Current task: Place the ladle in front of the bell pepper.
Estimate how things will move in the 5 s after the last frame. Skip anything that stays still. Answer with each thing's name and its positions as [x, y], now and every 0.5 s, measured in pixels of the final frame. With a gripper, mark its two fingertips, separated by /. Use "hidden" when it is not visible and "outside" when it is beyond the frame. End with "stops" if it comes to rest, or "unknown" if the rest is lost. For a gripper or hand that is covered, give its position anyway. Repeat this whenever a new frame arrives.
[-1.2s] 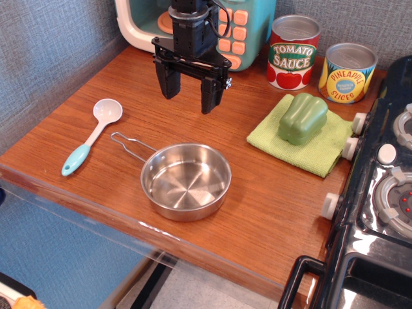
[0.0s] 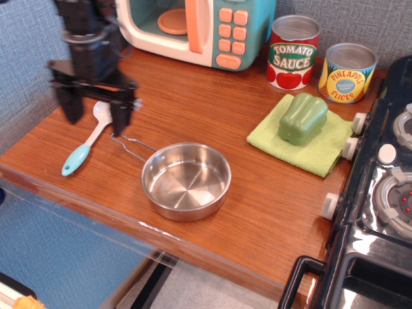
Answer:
white ladle with light blue handle: [93, 135] [93, 135] [91, 134] [87, 133] [82, 131] [97, 132] [187, 112] [270, 150] [313, 201] [284, 202] [261, 201]
black robot gripper: [73, 123]/[118, 135] [48, 134]/[91, 148] [37, 143]/[75, 156] [47, 148]/[75, 157] [57, 153]/[75, 157] [71, 154]/[90, 160] [156, 136]/[175, 143] [238, 175]/[257, 185] [282, 226]/[303, 239] [255, 226]/[277, 238] [230, 221]/[260, 237]

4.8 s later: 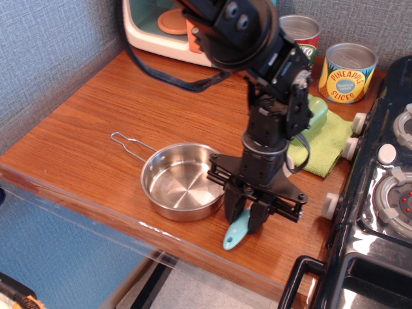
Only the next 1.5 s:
black robot gripper: [232, 222]/[254, 233] [226, 210]/[267, 231] [218, 154]/[268, 181] [197, 147]/[247, 169]

